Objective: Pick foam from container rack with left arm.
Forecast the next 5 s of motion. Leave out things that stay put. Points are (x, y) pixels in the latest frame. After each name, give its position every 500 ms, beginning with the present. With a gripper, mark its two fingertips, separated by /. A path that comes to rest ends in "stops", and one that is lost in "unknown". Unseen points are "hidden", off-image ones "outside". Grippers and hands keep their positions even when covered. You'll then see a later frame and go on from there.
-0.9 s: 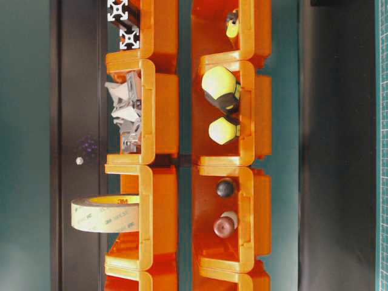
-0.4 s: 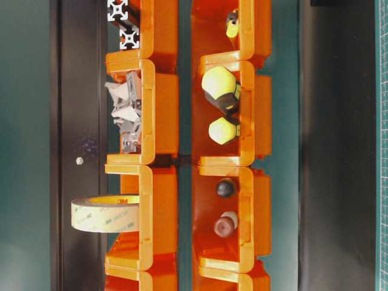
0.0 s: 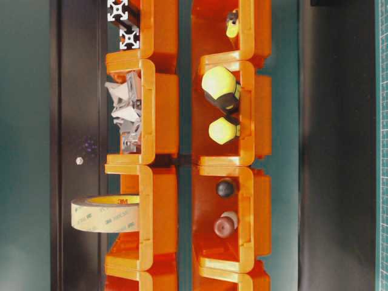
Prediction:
beige 3M foam tape roll: (112, 213) (112, 213) (112, 213) (99, 213) (39, 208) (94, 212) (276, 218) (354, 217) hidden hidden hidden
black robot gripper: outside (10, 228)/(67, 250) (51, 191)/(103, 221) (62, 178)/(104, 213) outside outside (297, 244)/(321, 272) (375, 241)/(387, 272) (371, 238)/(387, 286) (336, 239)/(375, 285) (163, 280)/(197, 290)

